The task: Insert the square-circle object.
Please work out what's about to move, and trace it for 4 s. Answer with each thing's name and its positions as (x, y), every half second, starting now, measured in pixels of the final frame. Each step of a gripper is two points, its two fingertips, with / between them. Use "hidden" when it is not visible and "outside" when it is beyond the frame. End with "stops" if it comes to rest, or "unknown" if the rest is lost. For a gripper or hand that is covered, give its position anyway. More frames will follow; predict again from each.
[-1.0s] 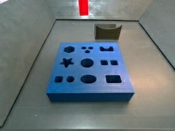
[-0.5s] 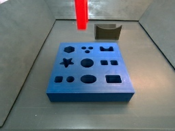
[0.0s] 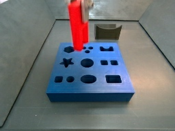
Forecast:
red square-circle peg: (78, 25) (75, 35) (72, 46) (68, 55) (63, 63) (57, 65) (60, 66) (61, 73) (62, 74)
white robot gripper: (86, 22)/(72, 20) (80, 35)/(71, 31) (75, 48)/(70, 42) (68, 58)/(67, 51) (60, 67)/(63, 59) (54, 68)/(58, 60) (57, 69)/(61, 61) (60, 76)/(63, 68) (59, 78)/(63, 69)

